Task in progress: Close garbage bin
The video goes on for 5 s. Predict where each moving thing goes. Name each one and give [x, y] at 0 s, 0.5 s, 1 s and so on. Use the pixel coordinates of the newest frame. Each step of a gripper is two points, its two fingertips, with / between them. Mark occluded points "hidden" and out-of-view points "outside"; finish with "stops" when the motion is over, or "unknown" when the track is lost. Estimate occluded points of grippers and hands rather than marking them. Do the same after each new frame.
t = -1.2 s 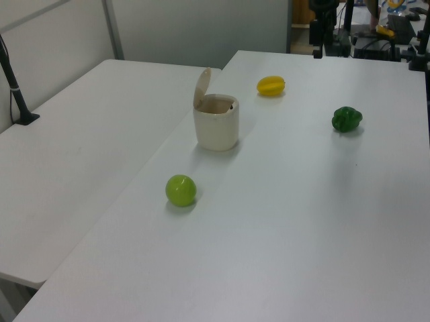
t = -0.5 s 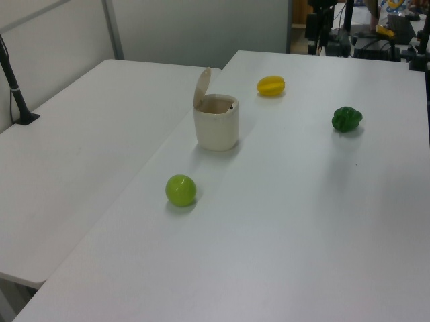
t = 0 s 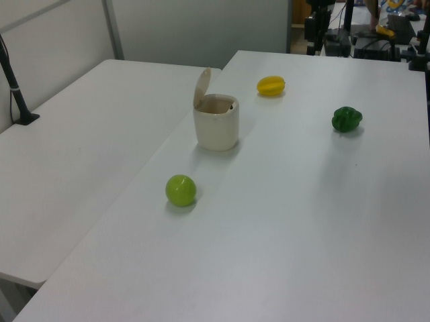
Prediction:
cream garbage bin lid: [202, 88] [202, 88] [202, 88] [202, 88] [202, 88] [202, 88] [202, 88] [203, 88] [208, 91] [214, 101] [215, 104]
gripper: [317, 51]/[311, 55] [286, 60]/[286, 60] [248, 49]/[248, 49] [216, 45]/[215, 45] [203, 40]/[203, 40] [199, 56]/[199, 56] [198, 64]/[198, 64] [200, 66]/[200, 66] [216, 74]/[215, 75] [226, 95]/[226, 95] [229, 103]/[229, 103]

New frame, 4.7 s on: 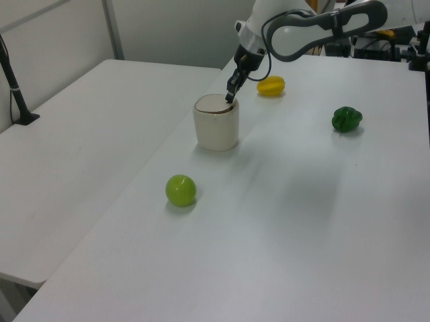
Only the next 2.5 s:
gripper: [229, 100]/[228, 100] [230, 104]/[229, 104] [229, 100]/[229, 100] [276, 84]/[275, 86] [314, 54]/[307, 59] [328, 47]/[317, 55]

